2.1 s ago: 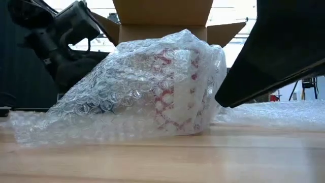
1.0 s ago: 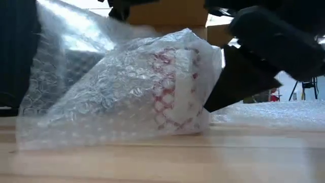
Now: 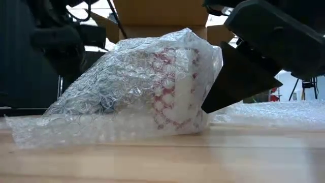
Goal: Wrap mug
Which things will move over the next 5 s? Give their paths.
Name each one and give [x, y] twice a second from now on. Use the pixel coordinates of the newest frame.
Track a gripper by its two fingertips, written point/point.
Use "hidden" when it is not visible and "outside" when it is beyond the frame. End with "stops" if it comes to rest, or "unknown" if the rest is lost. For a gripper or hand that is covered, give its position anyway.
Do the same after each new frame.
red and white patterned mug: [179, 91] [179, 91] [179, 91] [179, 91] [176, 91] [165, 90] [163, 90] [165, 90] [164, 89] [160, 86] [166, 87]
clear bubble wrap sheet: [135, 95] [136, 95] [131, 93] [132, 86] [131, 80] [118, 79] [116, 79] [117, 79] [114, 79] [107, 80] [108, 76]
left gripper: [94, 108]/[113, 106] [102, 116]/[109, 114] [101, 98]/[106, 96] [136, 46]/[141, 43] [162, 17]/[167, 14] [160, 44]/[164, 41] [159, 51]/[163, 49] [159, 51]/[164, 49] [157, 51]/[161, 49] [152, 50]/[156, 48] [151, 39]/[162, 36]
right gripper: [202, 108]/[208, 113] [209, 128]/[215, 133] [209, 129]/[215, 134] [209, 129]/[215, 134] [201, 122]/[207, 127] [189, 112]/[194, 116] [190, 39]/[197, 48] [185, 40]/[198, 46] [179, 53]/[197, 57] [176, 51]/[193, 57] [178, 53]/[193, 58]

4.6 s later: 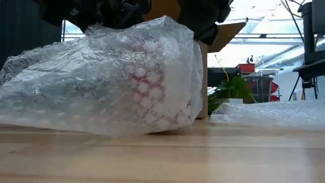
red and white patterned mug: [159, 86] [168, 87] [172, 87] [172, 87] [173, 87] [175, 88] stops
clear bubble wrap sheet: [106, 80] [109, 75] [116, 70] [119, 65] [126, 67] [135, 70] [133, 70] [131, 70] [130, 70] [128, 71] [131, 69]
left gripper: [151, 50]/[155, 48] [151, 37]/[164, 33] [129, 33]/[142, 28] [134, 16]/[141, 13] [143, 25]/[148, 22] [153, 40]/[158, 37] [154, 40]/[158, 37] [154, 40]/[159, 37] [155, 41]/[159, 38] [154, 41]/[160, 38] [147, 36]/[157, 31]
right gripper: [175, 51]/[192, 57] [179, 54]/[193, 58] [185, 55]/[196, 58] [185, 55]/[195, 58] [184, 52]/[195, 55] [183, 47]/[196, 51] [181, 44]/[195, 48] [179, 41]/[194, 44] [179, 39]/[194, 43] [186, 47]/[198, 51] [188, 56]/[198, 59]

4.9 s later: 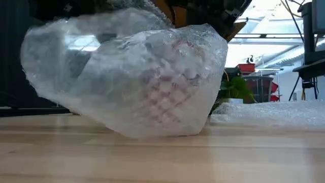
red and white patterned mug: [175, 88] [185, 88] [186, 88] [193, 89] [193, 89] [193, 89] [194, 89] [194, 89] [199, 89] [212, 89] [225, 88]
clear bubble wrap sheet: [127, 71] [148, 62] [164, 64] [176, 73] [175, 73] [176, 72] [180, 72] [180, 72] [184, 72] [196, 73] [209, 74]
left gripper: [149, 40]/[160, 35] [137, 21]/[145, 18] [158, 29]/[164, 26] [175, 48]/[180, 45] [175, 48]/[179, 45] [175, 49]/[180, 46] [177, 49]/[182, 46] [177, 50]/[182, 47] [180, 48]/[184, 44] [186, 42]/[191, 39] [192, 37]/[198, 33]
right gripper: [187, 55]/[197, 58] [193, 59]/[202, 62] [194, 59]/[203, 62] [194, 52]/[205, 55] [192, 42]/[203, 45] [192, 39]/[203, 43] [195, 49]/[205, 51] [206, 51]/[218, 54] [216, 51]/[230, 54] [223, 49]/[236, 52] [230, 47]/[242, 50]

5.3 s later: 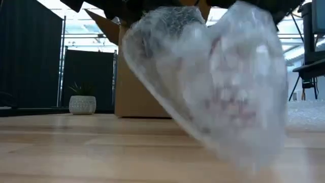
red and white patterned mug: [233, 87] [231, 85] [226, 86] [223, 87] [223, 87] [222, 86] [221, 84] [218, 84] [216, 84] [216, 84] [213, 86]
clear bubble wrap sheet: [216, 75] [222, 61] [221, 56] [219, 57] [220, 59] [223, 63] [222, 66] [218, 65] [216, 65] [216, 65] [213, 66]
left gripper: [196, 34]/[202, 29] [203, 35]/[208, 31] [205, 36]/[211, 32] [204, 37]/[210, 32] [202, 36]/[212, 31] [205, 25]/[216, 20] [201, 12]/[207, 6] [178, 17]/[183, 10] [164, 20]/[169, 12] [167, 20]/[171, 12] [177, 24]/[179, 14]
right gripper: [234, 46]/[246, 49] [240, 37]/[256, 45] [239, 22]/[258, 29] [236, 13]/[256, 17] [234, 16]/[252, 20] [230, 32]/[242, 35] [227, 43]/[237, 46] [224, 43]/[234, 46] [222, 43]/[232, 46] [222, 43]/[232, 46] [218, 43]/[228, 46]

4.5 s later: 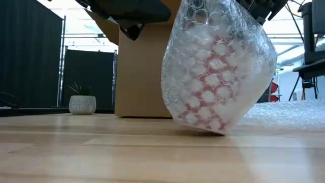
red and white patterned mug: [216, 84] [213, 86] [210, 87] [207, 89] stops
clear bubble wrap sheet: [216, 65] [213, 66] [209, 67] [205, 68] [201, 68] [203, 68] [203, 68] [203, 68] [206, 68] stops
left gripper: [167, 20]/[171, 12] [177, 24]/[179, 14] [187, 27]/[187, 16] [194, 35]/[192, 22] [189, 50]/[186, 37] [190, 49]/[187, 37] [191, 49]/[188, 37] [192, 50]/[188, 38] stops
right gripper: [222, 43]/[232, 46] [218, 43]/[228, 46] [214, 44]/[224, 47] [211, 45]/[221, 48] [207, 42]/[217, 46] [204, 33]/[217, 37] [208, 36]/[224, 41] [214, 42]/[228, 46] [216, 40]/[230, 44] [211, 34]/[226, 38] [206, 28]/[222, 32]

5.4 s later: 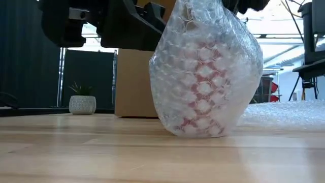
red and white patterned mug: [206, 89] [207, 89] [198, 88] [197, 90] [196, 91] [196, 92] [192, 92] [186, 92] [186, 91] [183, 91] [181, 91]
clear bubble wrap sheet: [205, 68] [205, 70] [197, 68] [194, 71] [191, 75] [193, 74] [188, 74] [183, 72] [191, 71] [197, 72] [204, 72]
left gripper: [193, 51]/[189, 39] [196, 47]/[192, 36] [193, 43]/[189, 32] [191, 47]/[188, 35] [190, 51]/[186, 39] [181, 30]/[181, 21] [169, 31]/[172, 23] [160, 46]/[163, 39] [160, 45]/[164, 38] [160, 56]/[163, 48] [160, 66]/[162, 58]
right gripper: [202, 23]/[218, 28] [210, 49]/[221, 52] [196, 53]/[208, 56] [206, 37]/[224, 45] [217, 21]/[241, 35] [229, 65]/[244, 75] [229, 89]/[238, 95] [216, 84]/[225, 89] [214, 77]/[223, 82] [214, 63]/[223, 67] [215, 49]/[223, 52]

